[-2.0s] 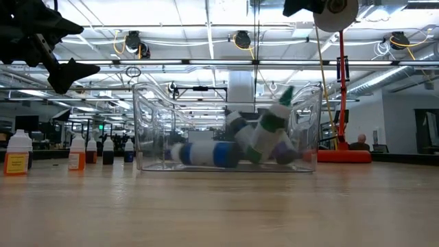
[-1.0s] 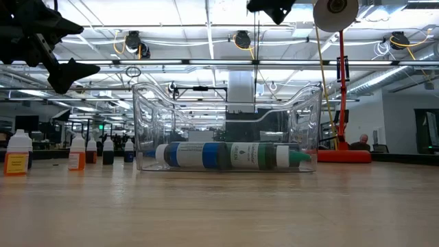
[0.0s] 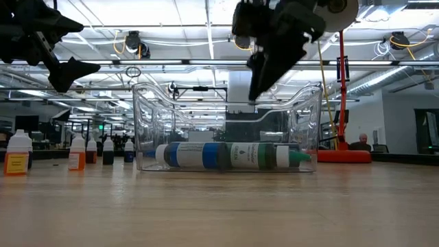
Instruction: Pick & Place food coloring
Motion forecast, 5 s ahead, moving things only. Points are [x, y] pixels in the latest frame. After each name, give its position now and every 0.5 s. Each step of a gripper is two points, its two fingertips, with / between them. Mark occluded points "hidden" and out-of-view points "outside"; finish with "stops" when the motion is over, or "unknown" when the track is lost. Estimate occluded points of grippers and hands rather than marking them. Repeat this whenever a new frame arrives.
robot's left gripper: [102, 65]/[84, 26] [102, 65]/[84, 26] [102, 65]/[84, 26] [102, 65]/[84, 26] [102, 65]/[84, 26] [102, 65]/[84, 26] [102, 65]/[84, 26] [102, 65]/[84, 26] [102, 65]/[84, 26] [102, 64]/[84, 25] [107, 60]/[92, 27]
robot's right gripper: [257, 89]/[251, 95] [289, 55]/[287, 60] [270, 95]/[263, 103] [269, 119]/[262, 128] [261, 102]/[257, 110] [308, 31]/[307, 32] [342, 32]/[342, 32] [350, 50]/[350, 50] [349, 66]/[349, 66] [345, 67]/[345, 67] [345, 67]/[345, 67]

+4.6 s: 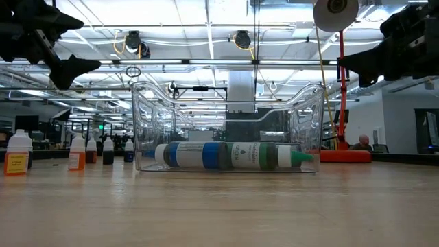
small blue dropper bottle: [129, 151] [129, 151] [129, 151] [129, 151] [129, 151] [129, 151] [129, 151] [129, 151] [129, 151] [129, 149] [133, 124]
robot's left gripper: [103, 61]/[84, 23] [107, 67]/[95, 41] [107, 79]/[101, 55] [112, 83]/[127, 73] [125, 127]/[140, 127] [125, 143]/[139, 146] [124, 147]/[137, 152] [127, 148]/[135, 151] [128, 148]/[134, 150] [129, 149]/[132, 150] [134, 129]/[136, 130]

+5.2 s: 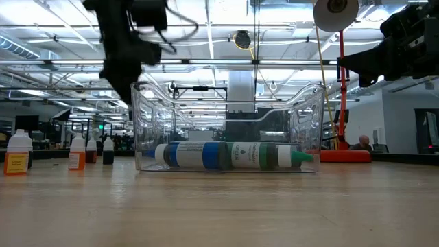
small blue dropper bottle: [135, 108] [167, 38] [187, 96] [188, 134] hidden hidden hidden [200, 150] stops
robot's left gripper: [135, 104]/[137, 103] [171, 37]/[172, 34] [187, 94]/[187, 92] [188, 129]/[188, 129] [198, 141]/[199, 141] [202, 146]/[204, 144] [205, 123]/[210, 115] [135, 70]/[142, 68] [111, 119]/[123, 120] [110, 139]/[122, 137] [109, 150]/[122, 150]

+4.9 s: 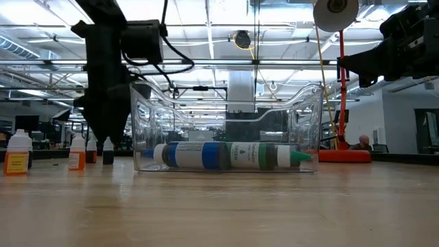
small dark dropper bottle: [108, 151] [110, 151] [110, 151] [110, 151] [110, 151] [111, 151] [112, 142] [162, 73] [189, 97] [190, 137] hidden
robot's left gripper: [107, 148]/[119, 148] [108, 151]/[120, 151] [104, 151]/[115, 151] [106, 151]/[112, 152] [111, 151]/[116, 151] [112, 150]/[117, 151] [114, 144]/[116, 144] [165, 63]/[167, 62] [197, 94]/[198, 93] [191, 135]/[192, 135] [190, 148]/[191, 148]

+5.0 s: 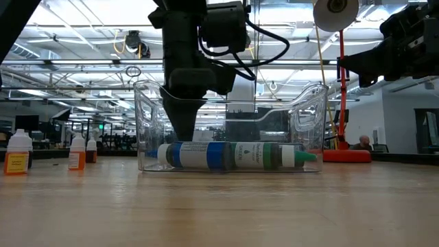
robot's left gripper: [190, 148]/[191, 148] [191, 145]/[197, 144] [166, 81]/[174, 80] [101, 122]/[110, 129] [93, 137]/[102, 144] [88, 143]/[96, 150] [87, 144]/[95, 151] [84, 148]/[93, 154] [84, 153]/[92, 159] [90, 149]/[99, 155] [87, 148]/[95, 154]

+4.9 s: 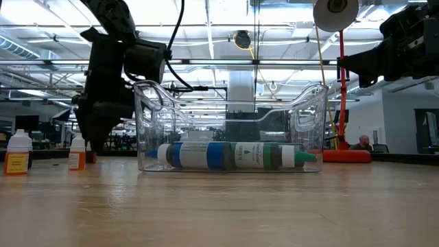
small red dropper bottle: [91, 151] [91, 151] [91, 151] [153, 80] [212, 61] [225, 102] [215, 138] hidden hidden hidden [222, 150]
robot's left gripper: [87, 148]/[95, 154] [88, 149]/[94, 153] [91, 150]/[92, 152] [147, 86]/[149, 85] [220, 47]/[221, 45] [224, 102]/[225, 101] [210, 138]/[211, 138] [218, 146]/[218, 146] [224, 146]/[225, 145] [224, 146]/[225, 145] [226, 138]/[232, 134]

